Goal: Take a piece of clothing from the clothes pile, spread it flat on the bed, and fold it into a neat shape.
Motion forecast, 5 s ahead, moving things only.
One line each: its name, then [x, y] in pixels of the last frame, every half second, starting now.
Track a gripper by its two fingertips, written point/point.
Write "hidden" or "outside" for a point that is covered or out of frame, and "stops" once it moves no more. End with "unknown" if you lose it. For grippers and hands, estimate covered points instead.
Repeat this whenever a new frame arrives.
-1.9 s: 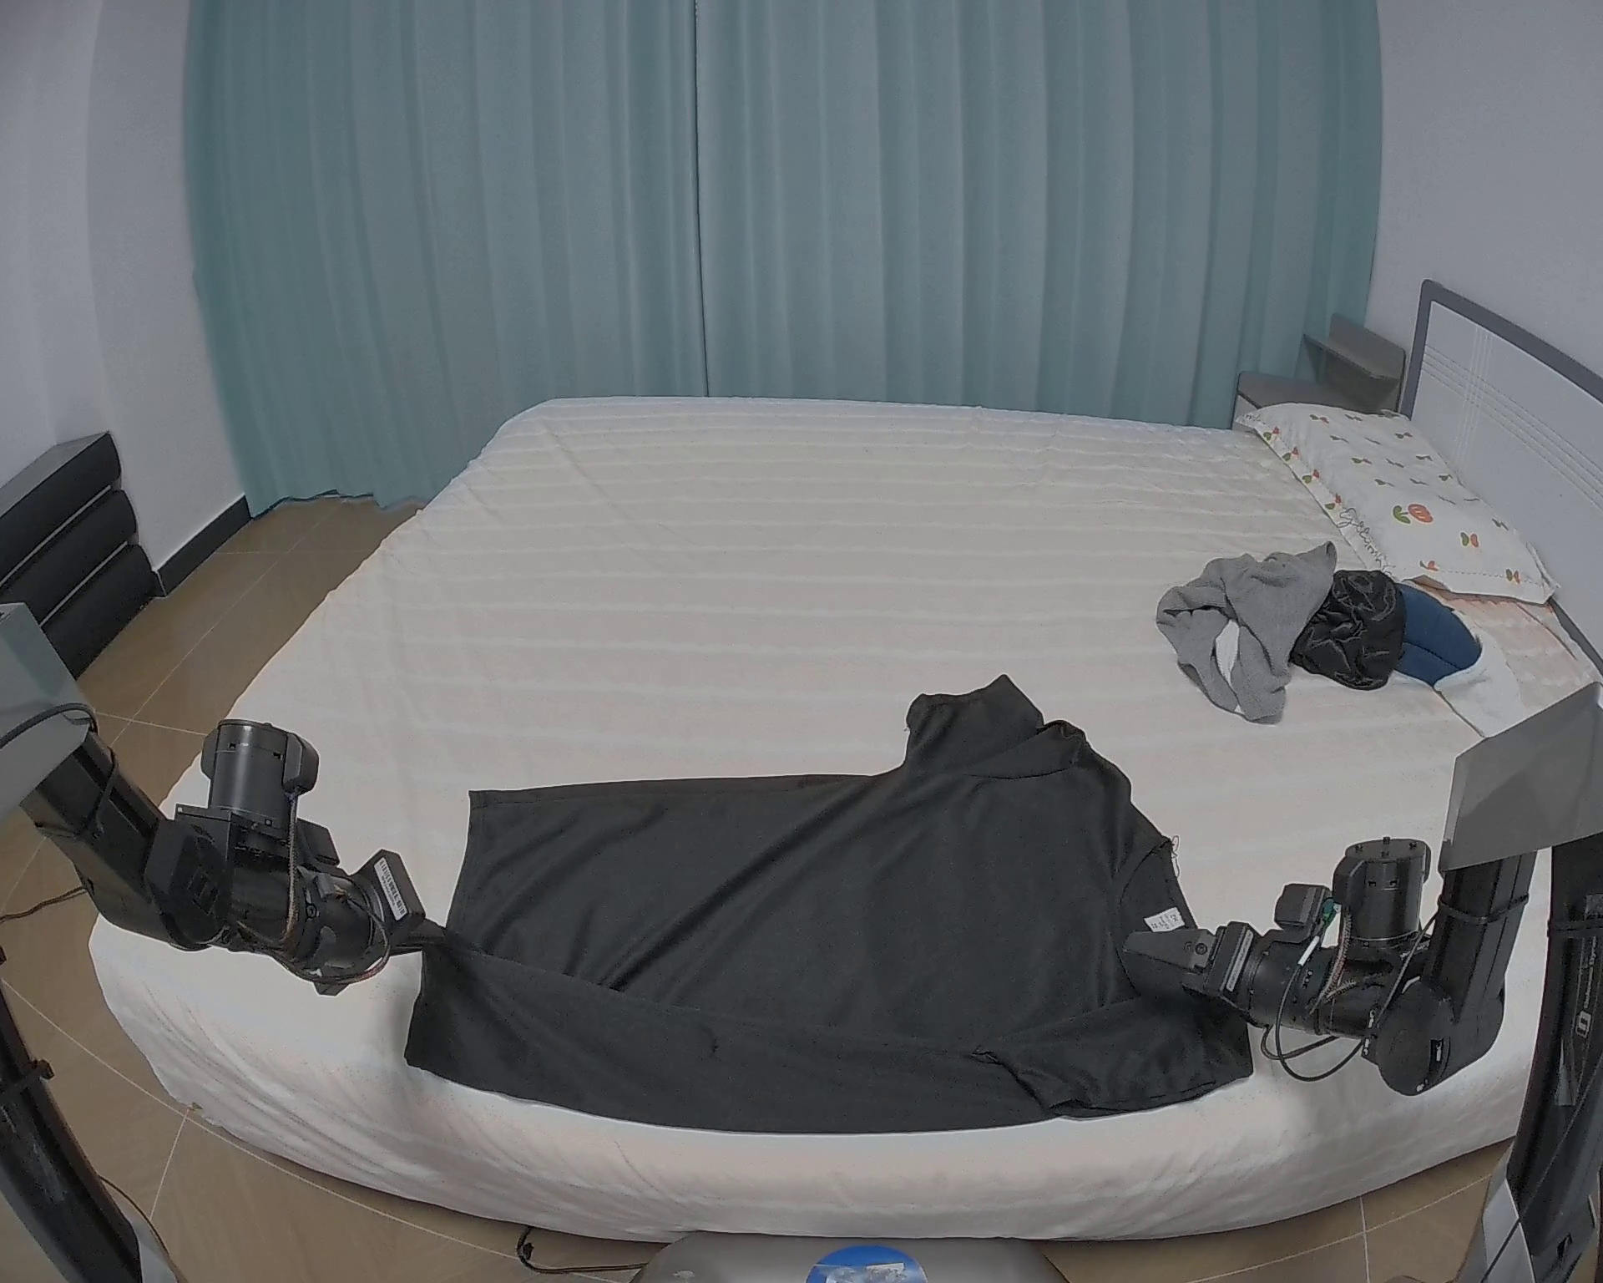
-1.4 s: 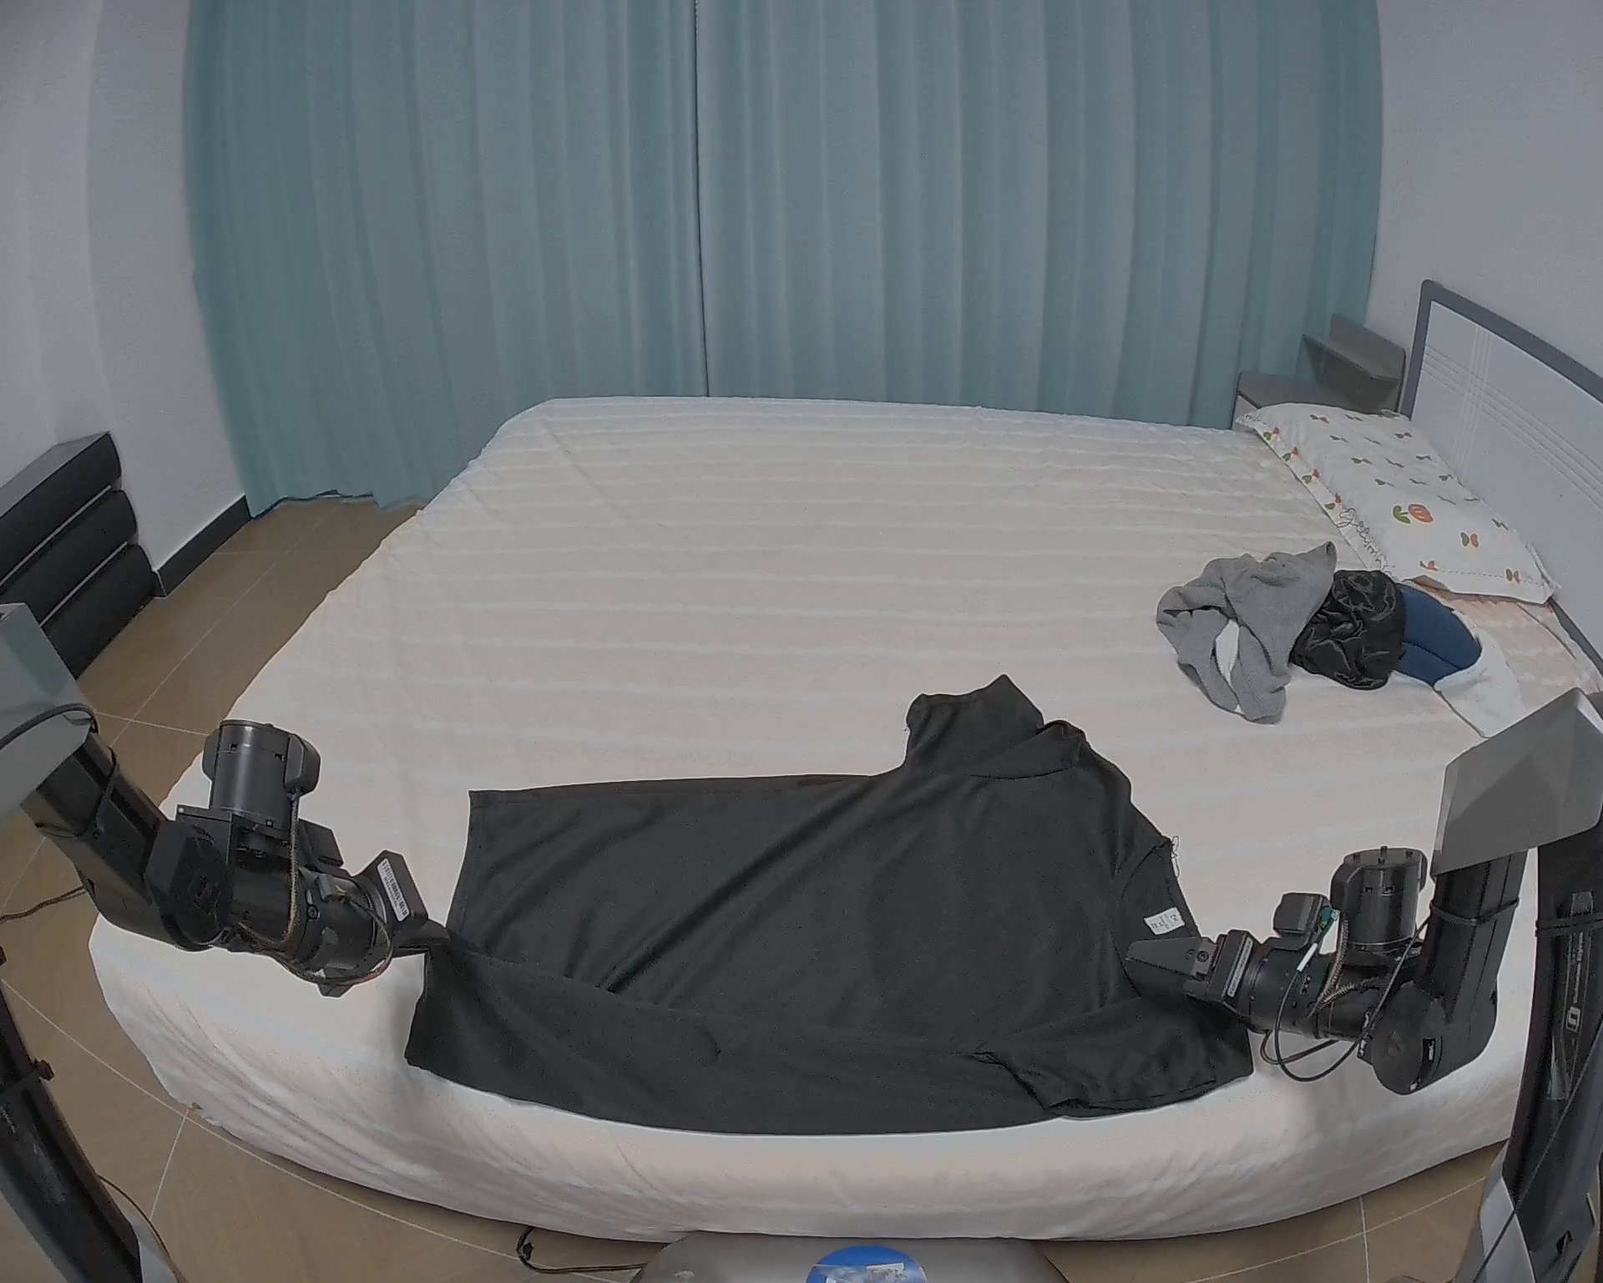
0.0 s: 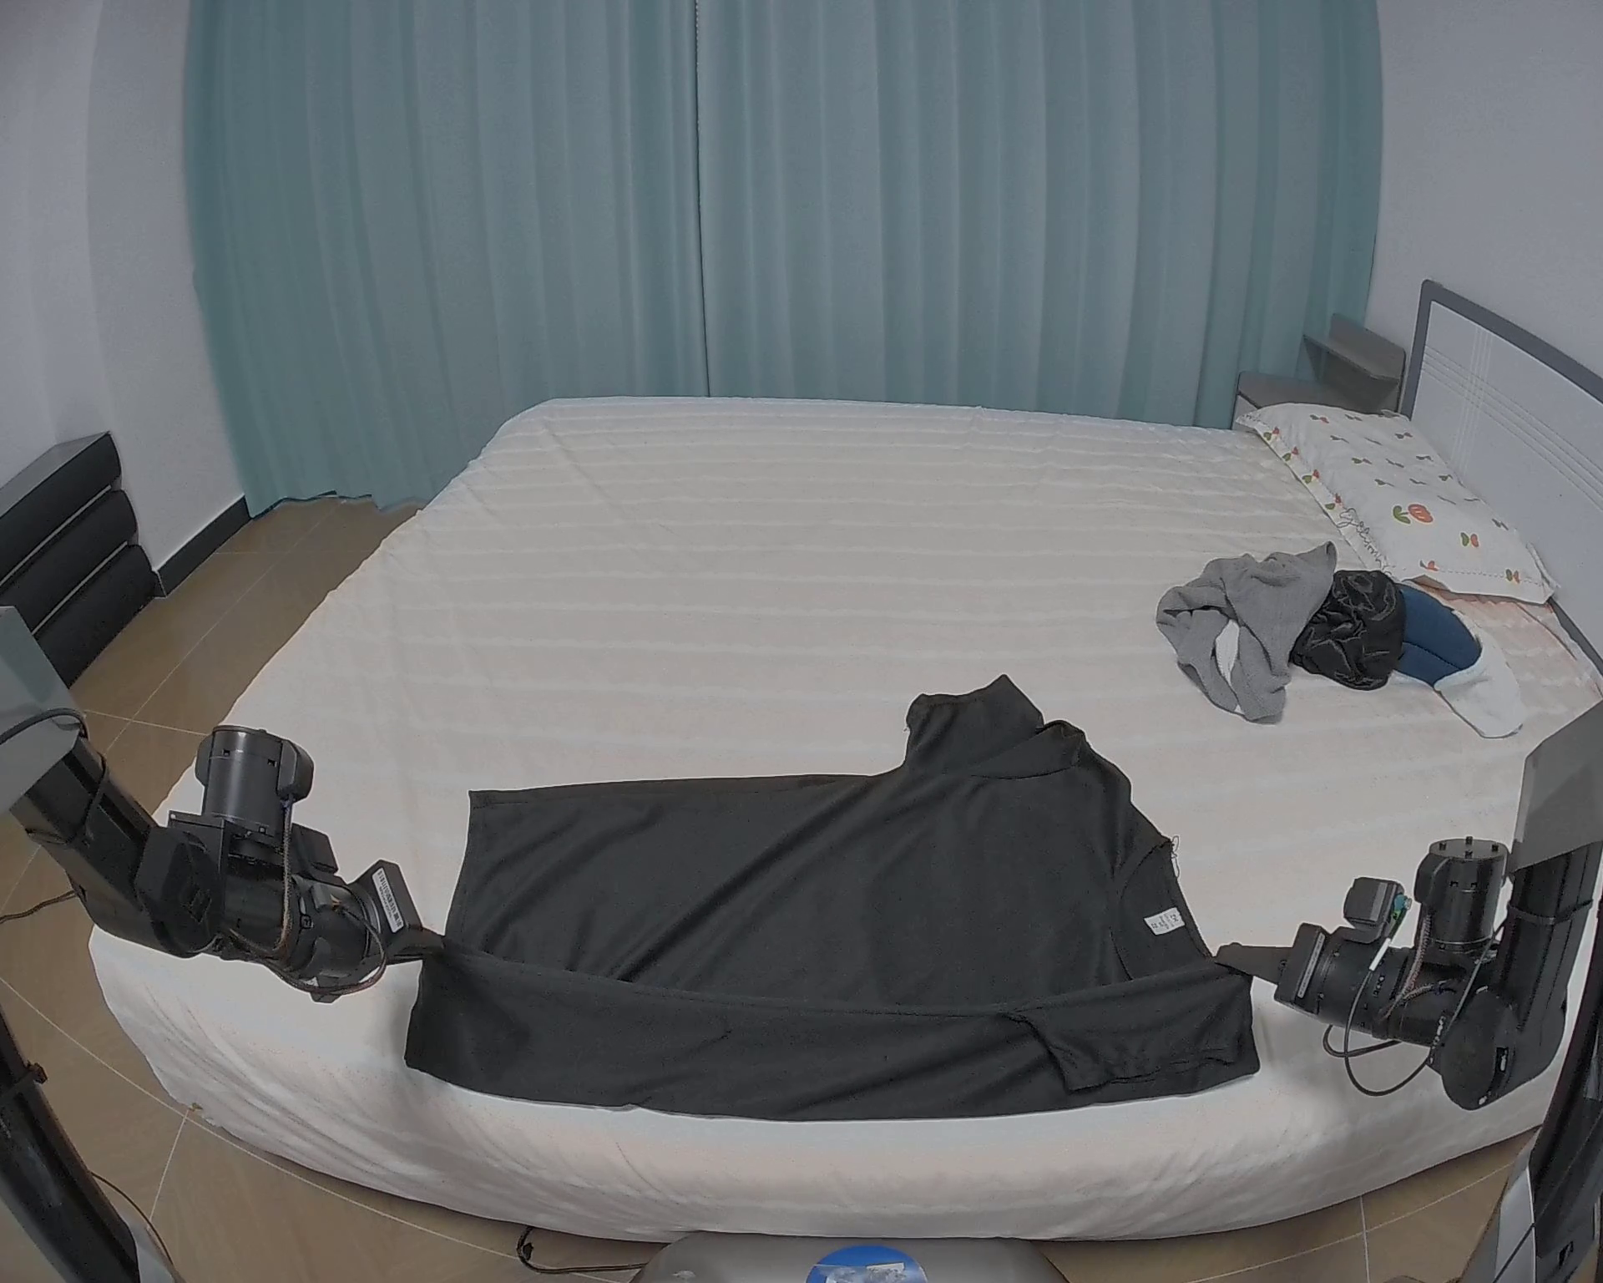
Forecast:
robot's left gripper: [433, 950]/[438, 946] [404, 956]/[409, 952] [395, 965]/[401, 962] [390, 987]/[395, 984] [385, 974]/[390, 971] [408, 943]/[413, 939] [434, 938]/[439, 934] [428, 956]/[480, 916] [415, 961]/[486, 887] [406, 940]/[474, 863] [433, 846]/[501, 773]
robot's right gripper: [1226, 942]/[1228, 943] [1255, 933]/[1257, 934] [1265, 919]/[1268, 920] [1267, 939]/[1269, 941] [1274, 939]/[1277, 940] [1246, 928]/[1248, 929] [1212, 908]/[1216, 910] [1170, 903]/[1215, 928] [1195, 885]/[1230, 947] [1203, 891]/[1236, 958] [1201, 895]/[1234, 963]

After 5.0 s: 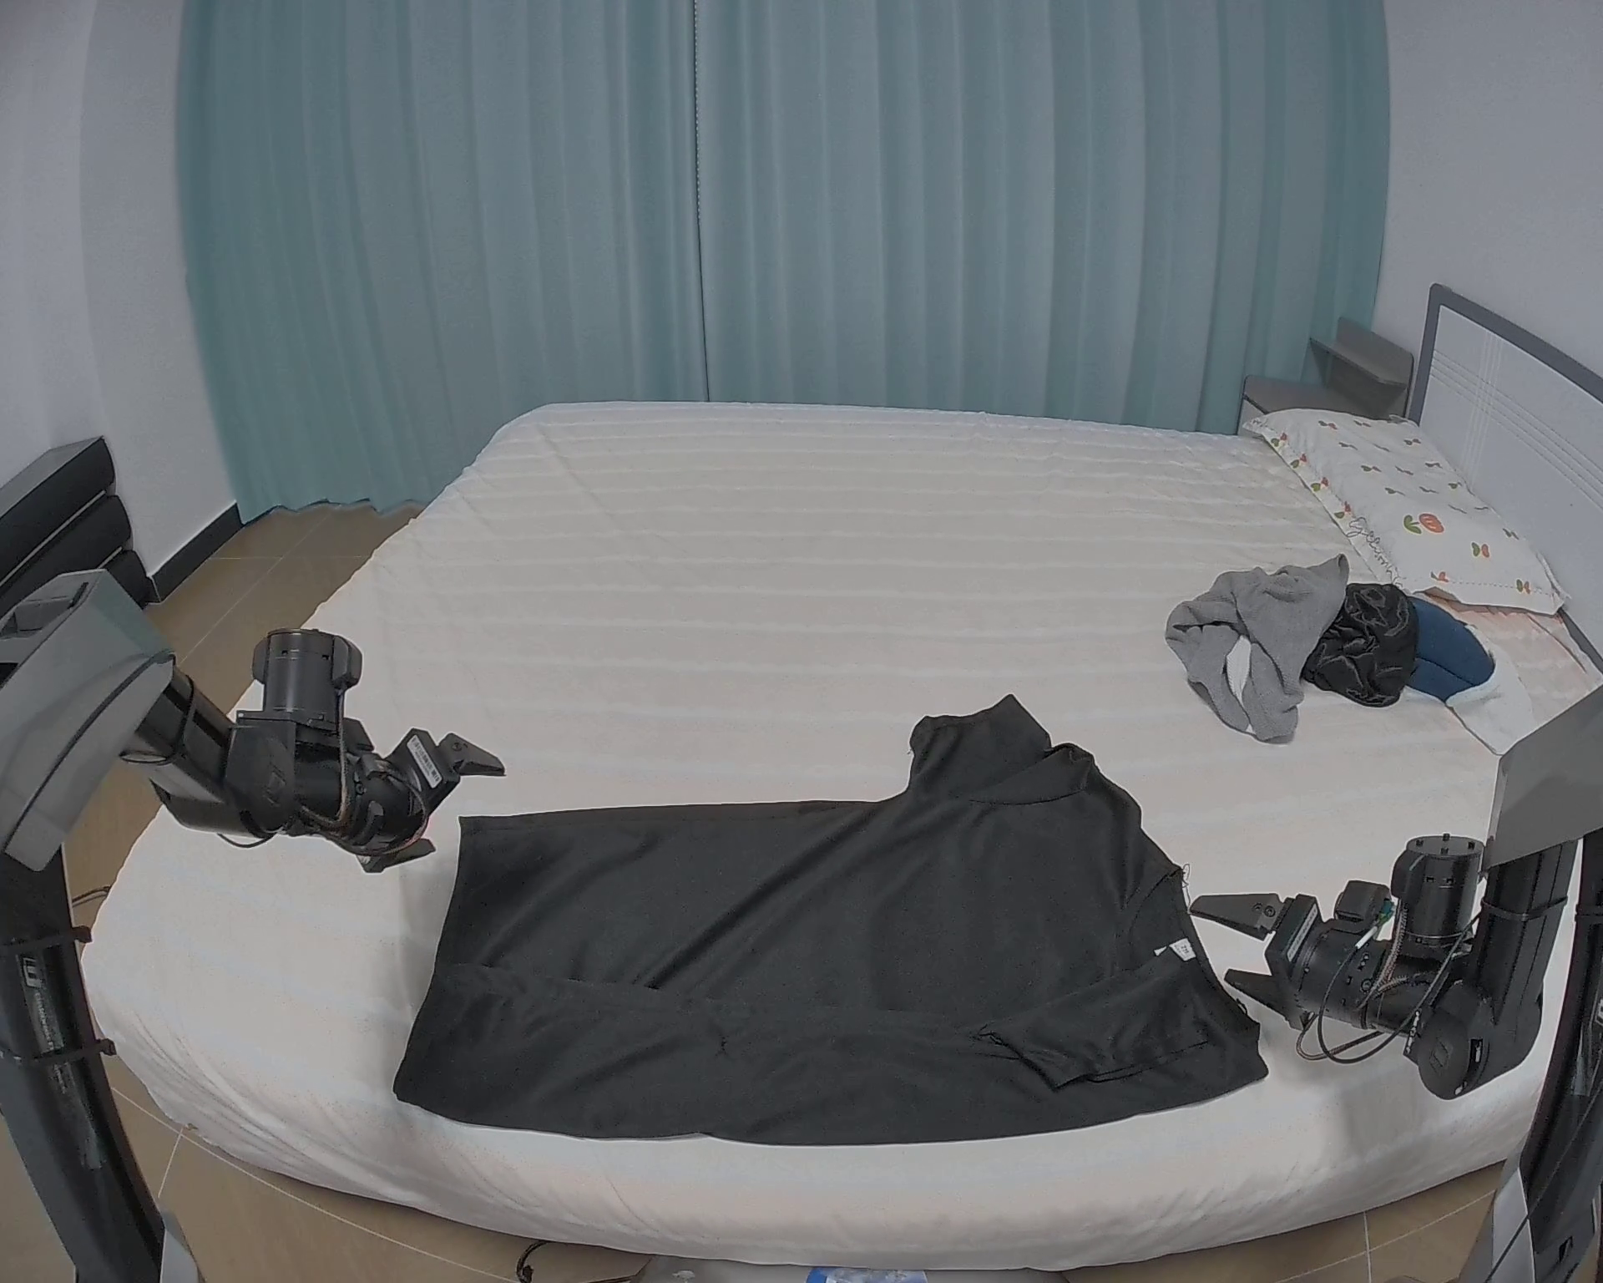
robot's left gripper: [433, 846]/[501, 773] [456, 807]/[521, 751] [459, 834]/[523, 780] [485, 820]/[490, 816] [477, 808]/[482, 804] [475, 810]/[480, 805] [474, 817]/[478, 813] [473, 819]/[478, 814] [462, 802]/[466, 798] [443, 769]/[447, 764] [434, 754]/[438, 750]
robot's right gripper: [1201, 895]/[1234, 963] [1195, 913]/[1226, 984] [1191, 921]/[1223, 991] [1183, 883]/[1216, 951] [1136, 783]/[1182, 850] [1080, 699]/[1150, 750] [1059, 718]/[1124, 759] [1095, 742]/[1099, 744] [1126, 711]/[1129, 714] [1139, 709]/[1142, 712] [1130, 735]/[1134, 737]

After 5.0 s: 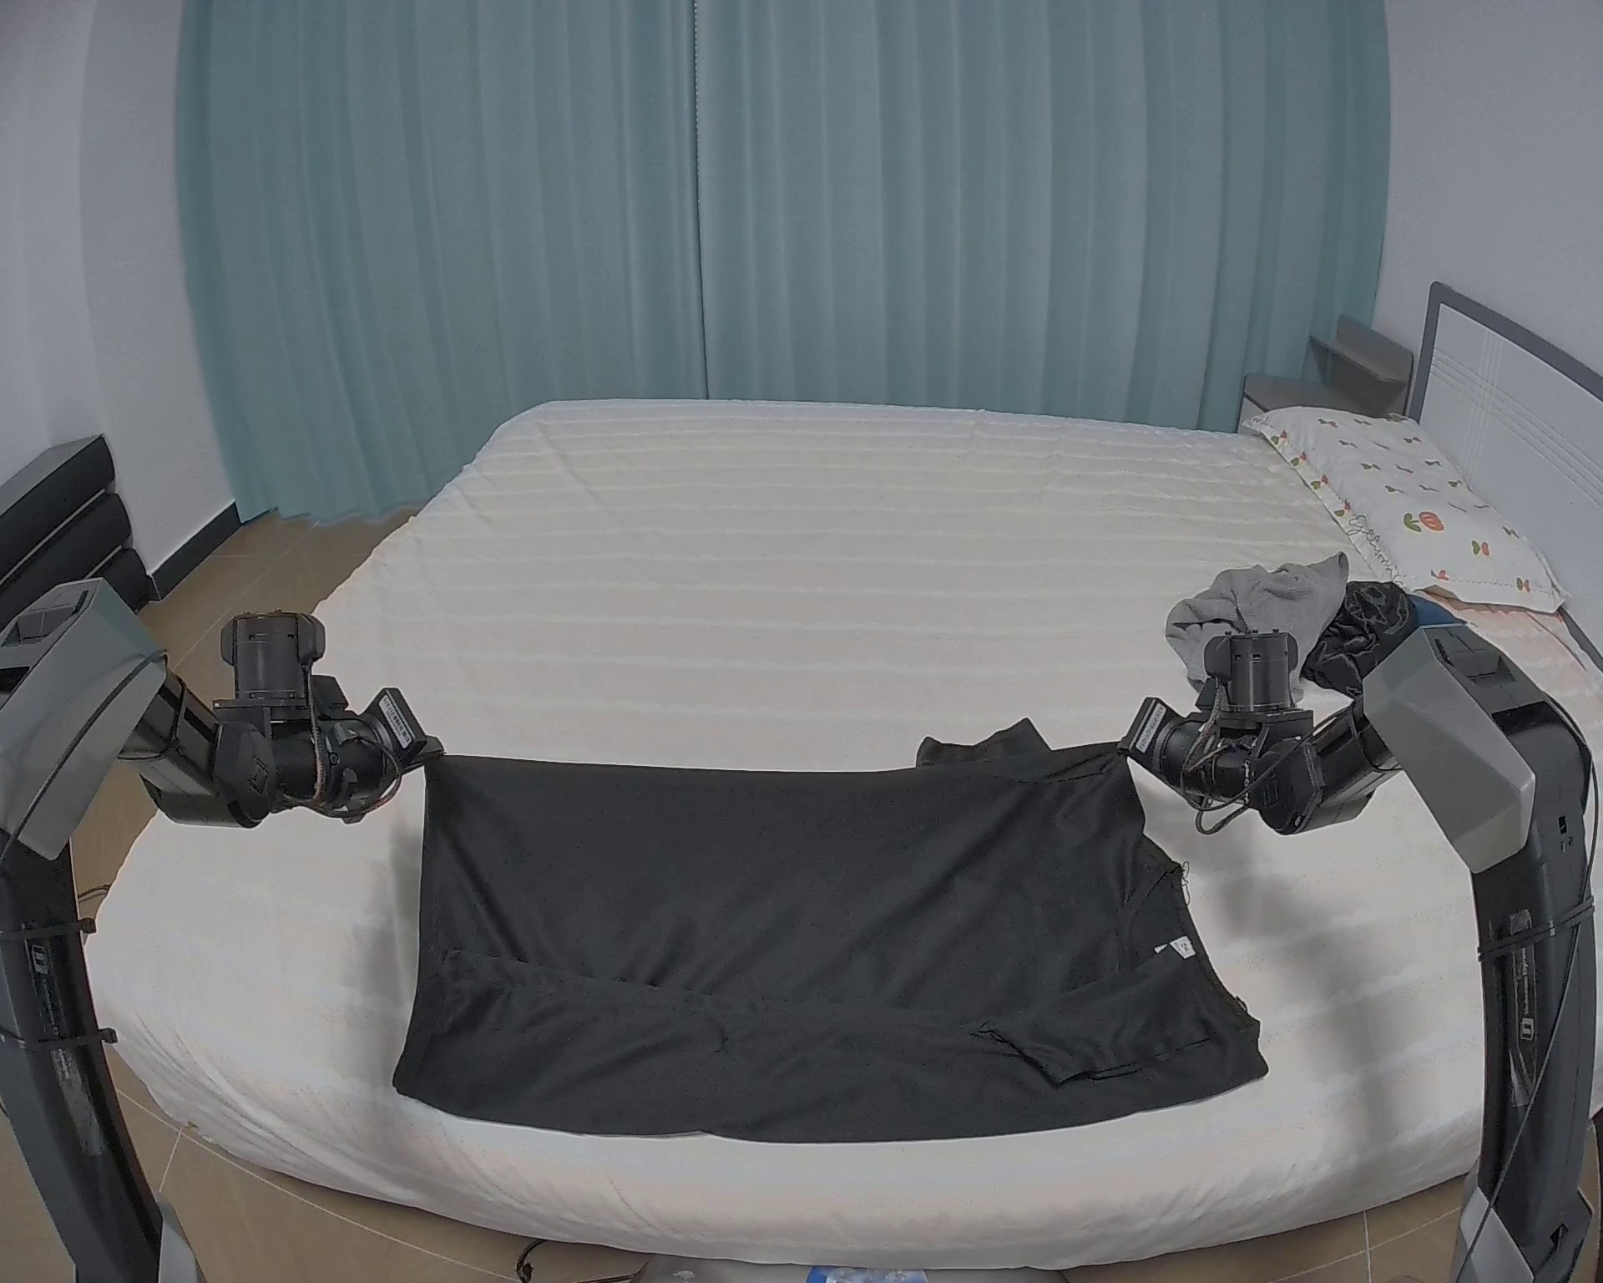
black T-shirt: [824, 935] [824, 930] [827, 940] [833, 963] [839, 986] stops
robot's left gripper: [434, 754]/[438, 750] [434, 744]/[438, 739] [431, 765]/[436, 760] [429, 805]/[434, 802] [420, 879]/[426, 876] [419, 943]/[429, 938] [379, 937]/[456, 894] [427, 899]/[500, 845] [425, 919]/[500, 866] [456, 902]/[462, 898] [428, 860]/[432, 857]
robot's right gripper: [1130, 735]/[1134, 737] [1139, 719]/[1142, 722] [1146, 752]/[1149, 755] [1163, 793]/[1167, 795] [1188, 859]/[1192, 862] [1197, 931]/[1201, 933] [1178, 855]/[1240, 901] [1174, 804]/[1220, 870] [1193, 822]/[1231, 895] stops

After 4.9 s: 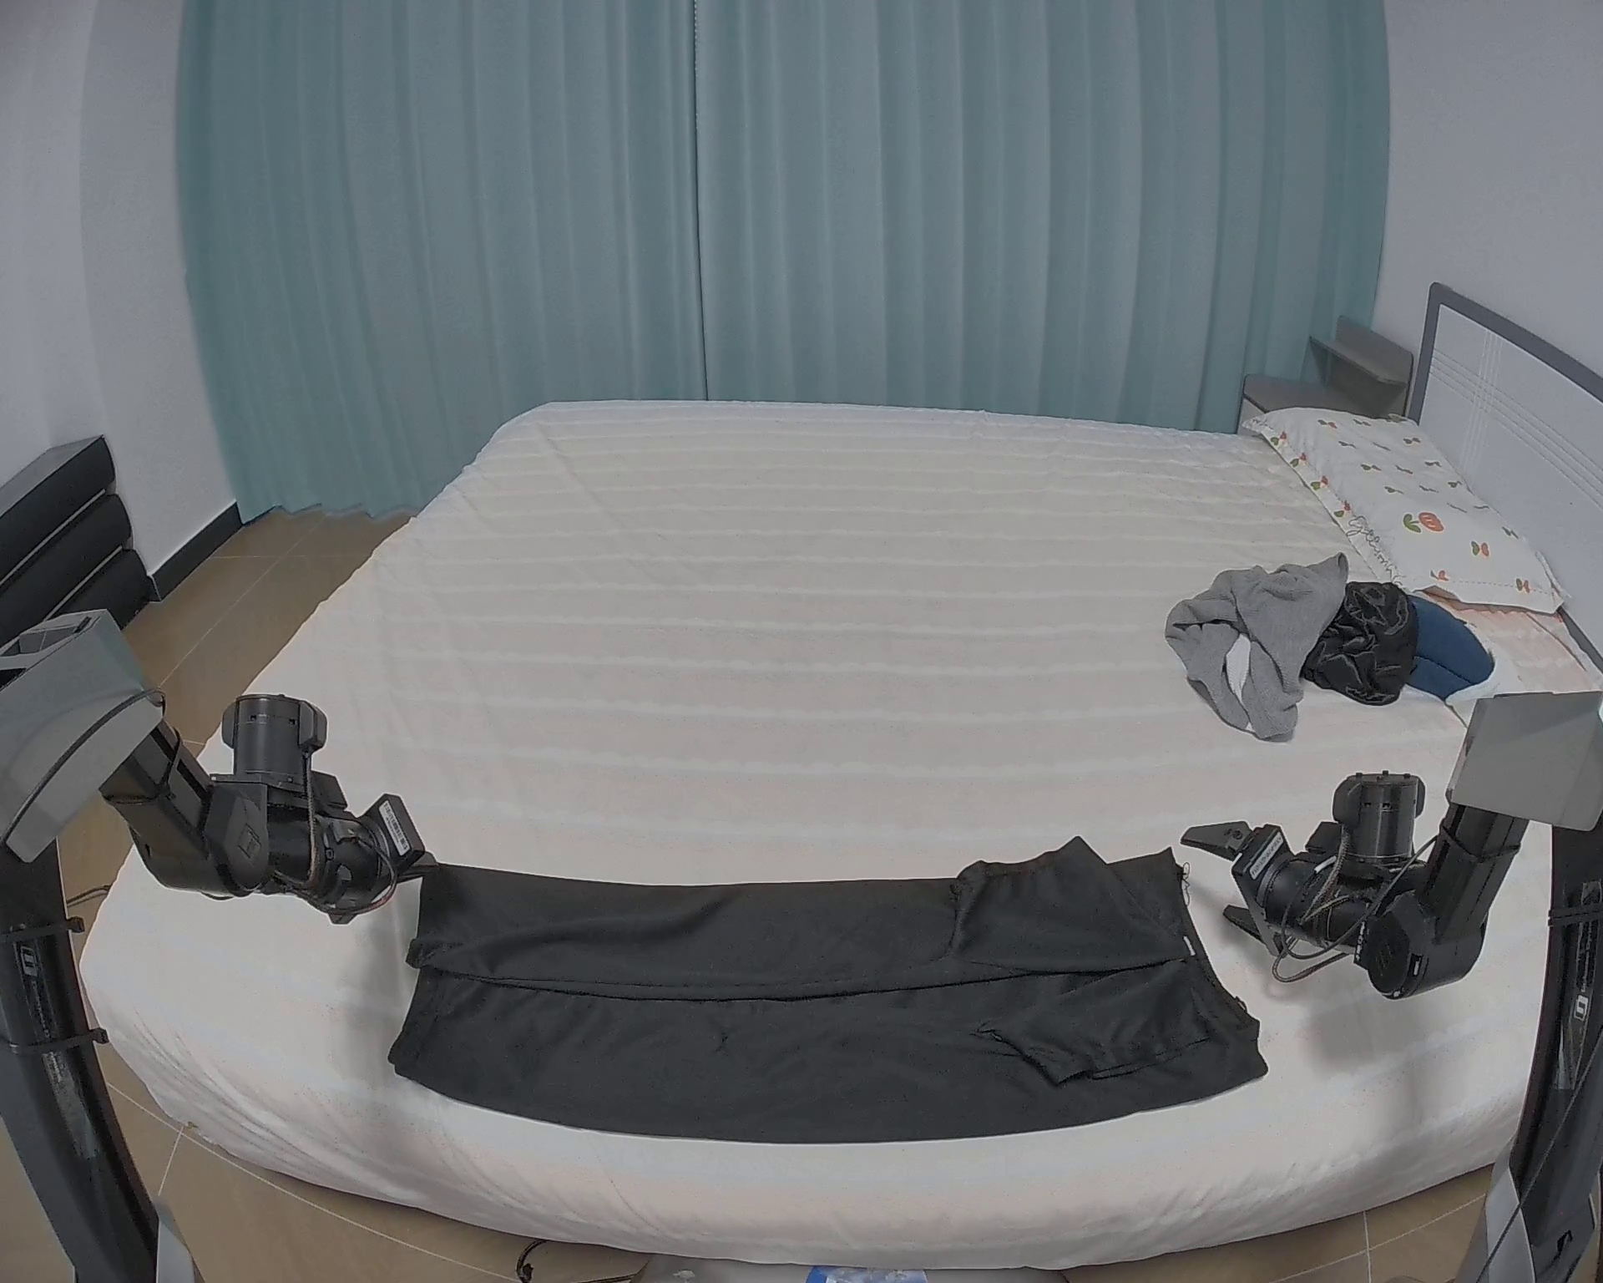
robot's left gripper: [430, 868]/[434, 864] [425, 868]/[446, 848] [392, 949]/[459, 881] [414, 965]/[466, 918] [433, 921]/[437, 917] [432, 898]/[436, 894] [431, 896]/[435, 892] [430, 892]/[434, 888] [426, 775]/[430, 771] [428, 768]/[432, 763] [420, 835]/[424, 830]
robot's right gripper: [1193, 827]/[1231, 900] [1192, 827]/[1231, 901] [1194, 832]/[1235, 908] [1180, 836]/[1229, 911] [1155, 862]/[1209, 942] [1146, 876]/[1203, 953] [1126, 880]/[1181, 951] [1158, 905]/[1162, 910] [1171, 786]/[1174, 792] [1178, 792]/[1181, 797] [1181, 850]/[1185, 855]

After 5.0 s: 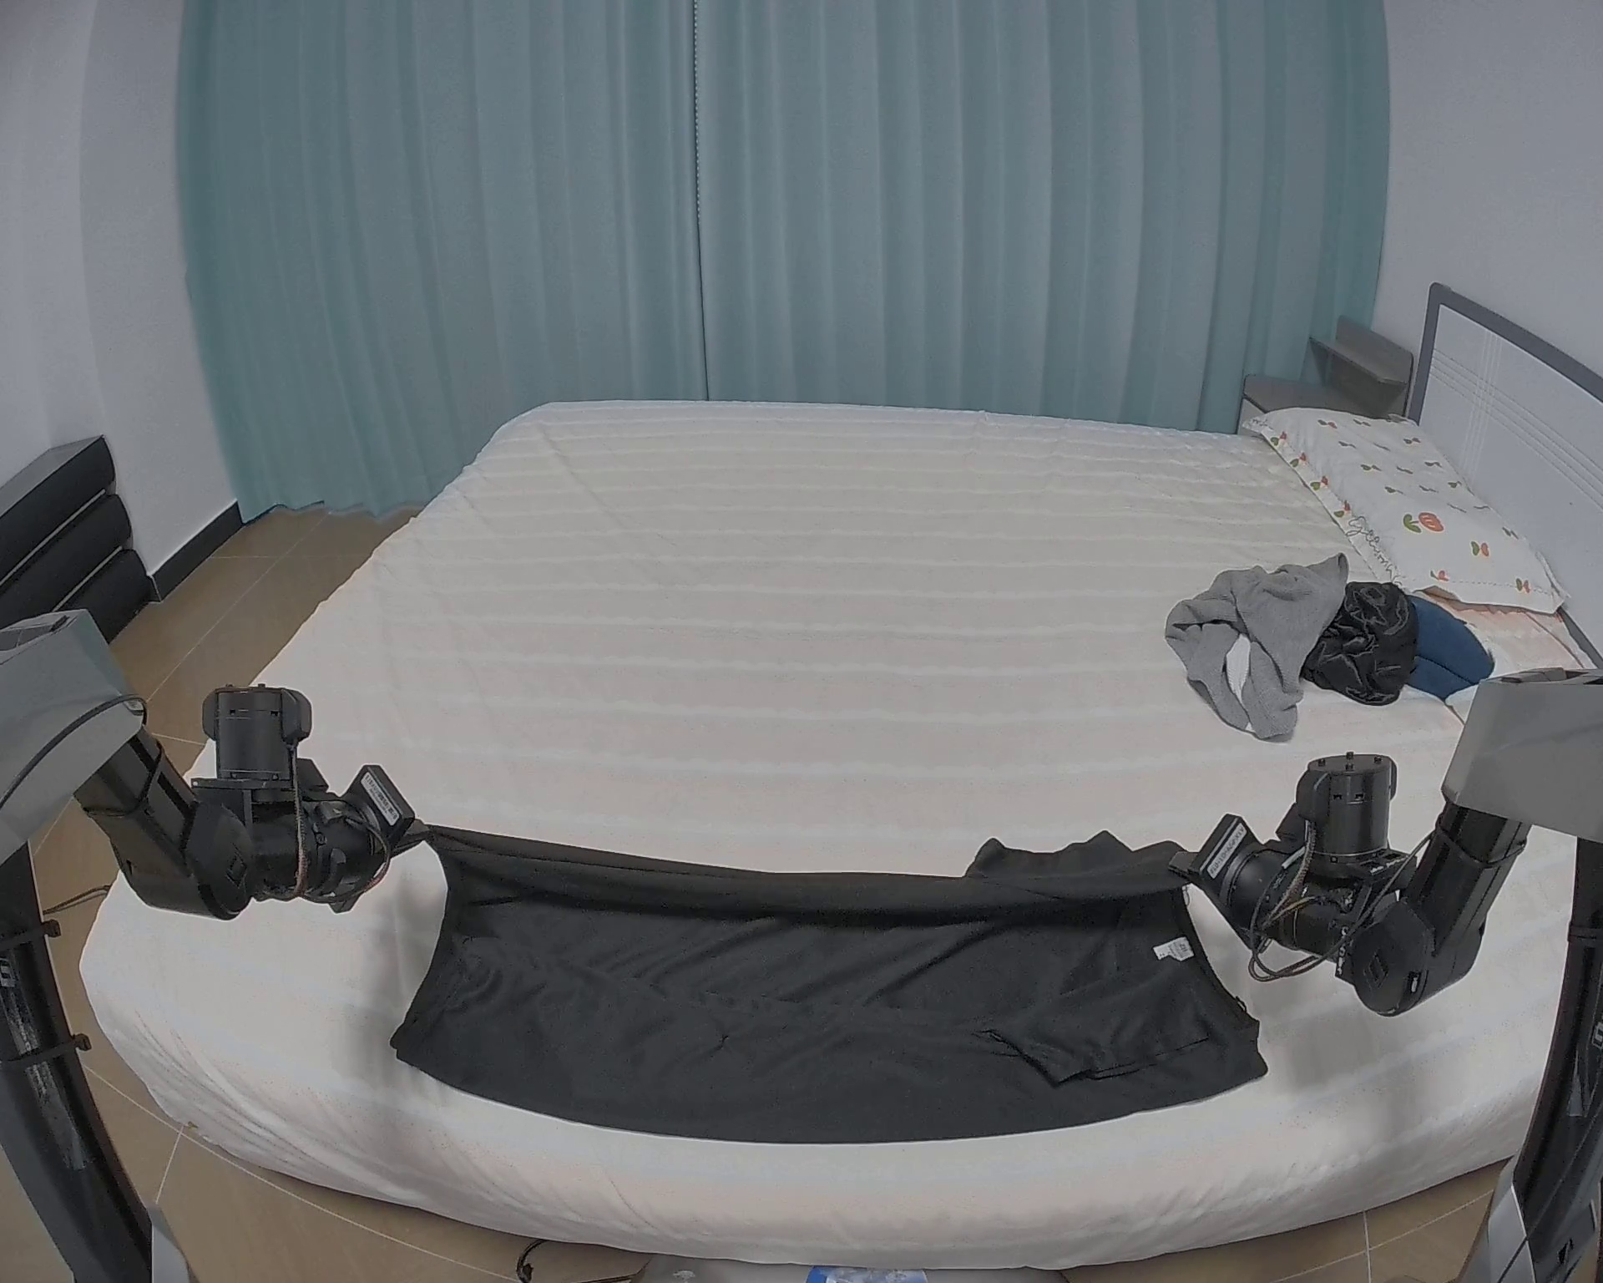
black T-shirt: [832, 982] [825, 958] [818, 934] [827, 962] [835, 988] stops
robot's left gripper: [420, 835]/[424, 830] [413, 746]/[415, 741] [410, 719]/[412, 714] [413, 774]/[416, 769] [405, 886]/[409, 883] [400, 952]/[424, 936] [375, 918]/[445, 859] [433, 878]/[500, 813] [462, 869]/[467, 863] [456, 881]/[460, 877] [456, 883]/[460, 879]
robot's right gripper: [1181, 850]/[1185, 855] [1176, 749]/[1179, 754] [1167, 738]/[1170, 742] [1173, 795]/[1177, 800] [1172, 901]/[1177, 904] [1160, 925]/[1183, 939] [1179, 825]/[1233, 882] [1186, 799]/[1224, 875] [1171, 804]/[1209, 877] [1178, 851]/[1180, 854] [1193, 848]/[1195, 852]

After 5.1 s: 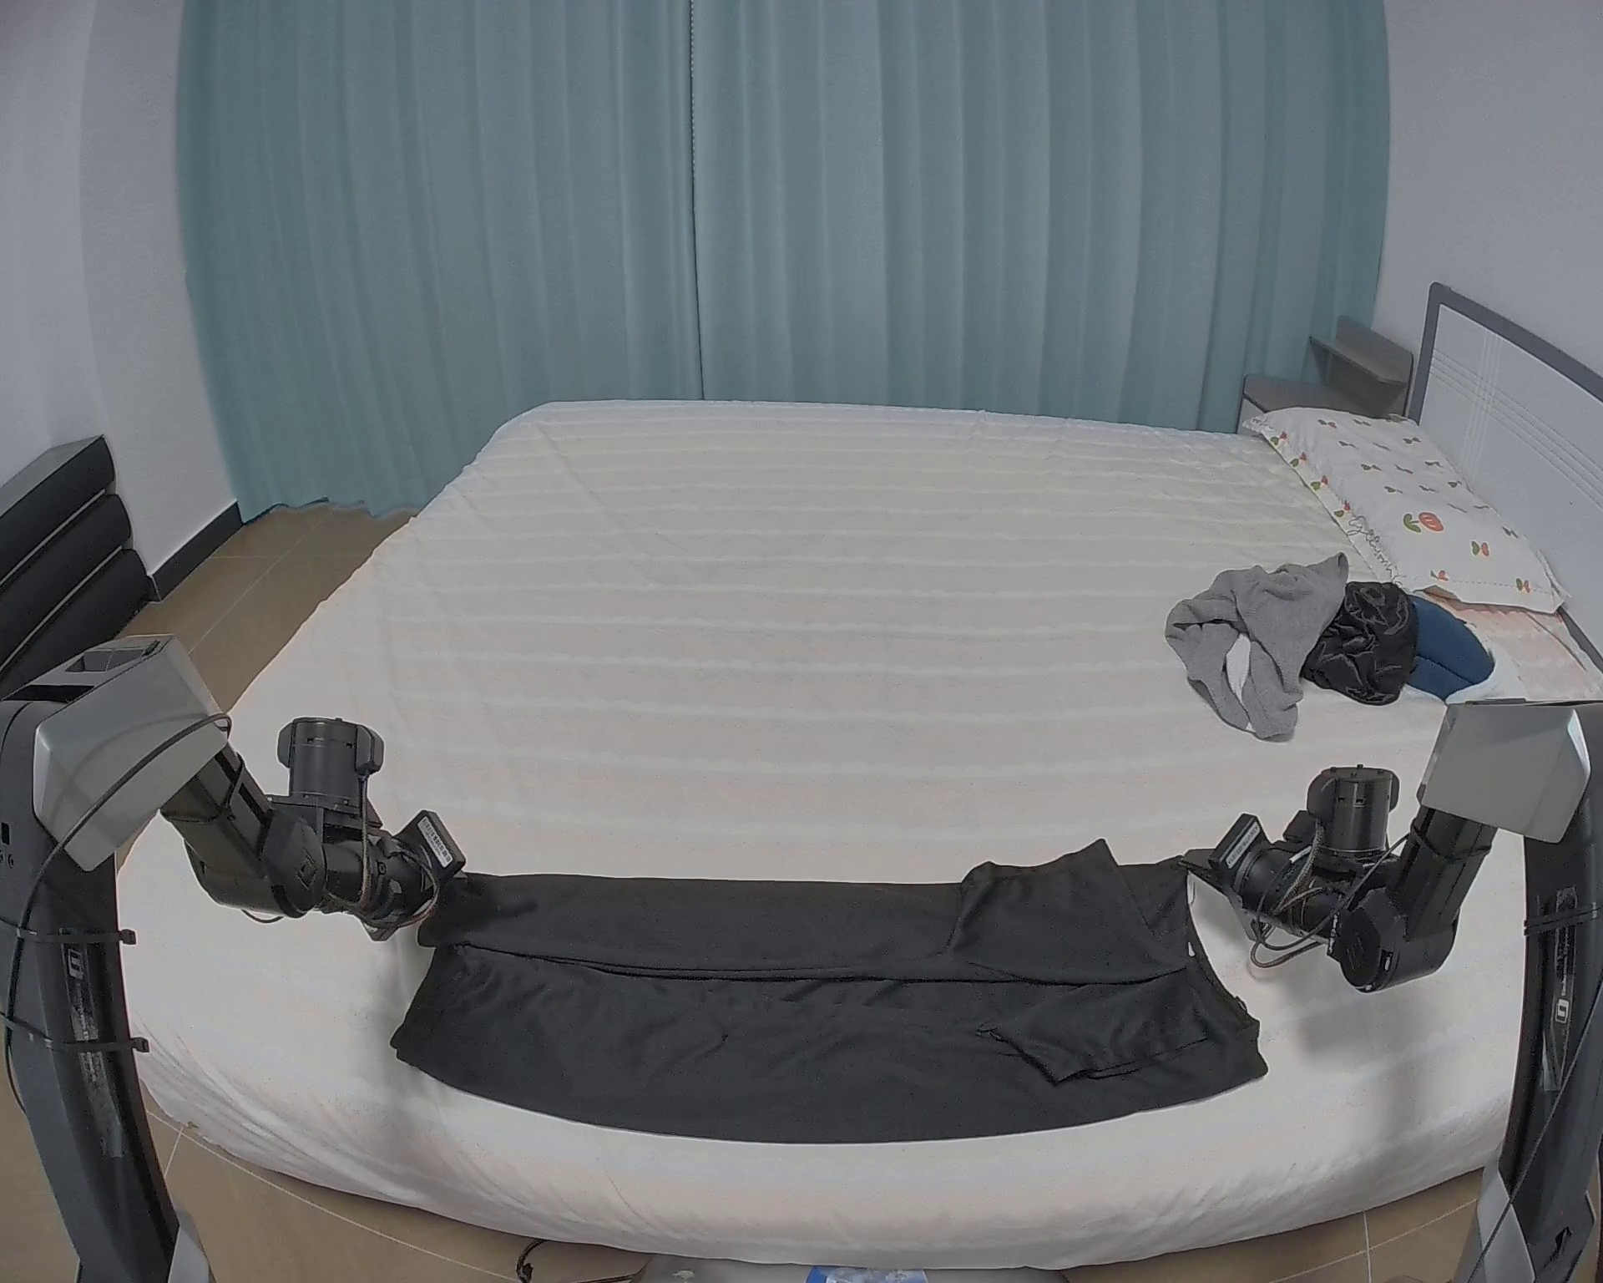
robot's left gripper: [454, 883]/[461, 877] [419, 902]/[479, 829] [406, 888]/[460, 809] [406, 887]/[459, 808] [406, 887]/[459, 808] [406, 888]/[459, 810] [404, 923]/[468, 855] [435, 940]/[489, 894] [450, 927]/[454, 924] [436, 921]/[440, 918] [440, 936]/[447, 931]
robot's right gripper: [1193, 847]/[1196, 853] [1175, 786]/[1217, 856] [1105, 860]/[1169, 901] [1112, 906]/[1159, 925] [1154, 922]/[1158, 923] [1178, 926]/[1182, 927] [1190, 940]/[1194, 941] [1191, 945]/[1194, 947] [1188, 946]/[1191, 947] [1190, 939]/[1193, 940] [1177, 950]/[1188, 954]

